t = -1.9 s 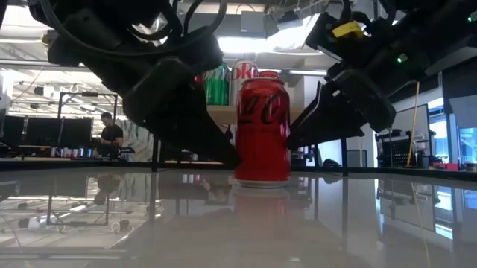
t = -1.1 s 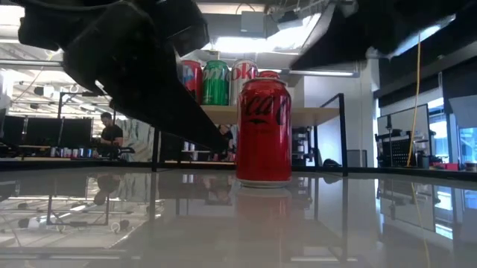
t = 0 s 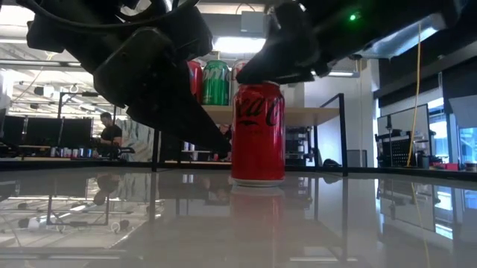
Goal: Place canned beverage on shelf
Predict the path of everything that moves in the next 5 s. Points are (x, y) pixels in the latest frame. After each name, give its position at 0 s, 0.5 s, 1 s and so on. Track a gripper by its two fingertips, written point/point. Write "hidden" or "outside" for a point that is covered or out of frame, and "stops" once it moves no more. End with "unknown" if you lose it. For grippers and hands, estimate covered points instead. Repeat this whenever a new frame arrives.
red Coca-Cola can with black lettering: (258, 132) (257, 132) (260, 121) (277, 68) (285, 31) (283, 66) (274, 81) stops
robot's right gripper: (237, 71)/(259, 77) (232, 107)/(253, 108) (233, 104)/(249, 103) (262, 27)/(273, 33) (271, 10)/(281, 18) (272, 47)/(281, 53) (263, 67)/(274, 72) (261, 69)/(272, 73) (259, 66)/(273, 70) (258, 56)/(271, 61) (284, 41)/(296, 42)

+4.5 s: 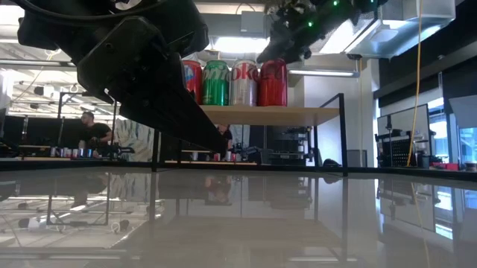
robot's left gripper: (224, 147)/(225, 146) (223, 148)/(224, 146) (225, 146)/(226, 145) (227, 147)/(229, 146) (226, 147)/(228, 146) (235, 116)/(232, 105) (202, 8)/(197, 1) (163, 40)/(163, 38) (138, 68)/(137, 67) (121, 63)/(120, 62) (128, 67)/(127, 66)
robot's right gripper: (258, 56)/(271, 61) (284, 41)/(296, 42) (296, 83)/(304, 80) (288, 78)/(291, 77) (291, 73)/(294, 72) (327, 32)/(327, 35) (354, 12)/(349, 19) outside/(372, 7) (396, 24)/(388, 33) (405, 44)/(395, 51) (406, 44)/(396, 51)

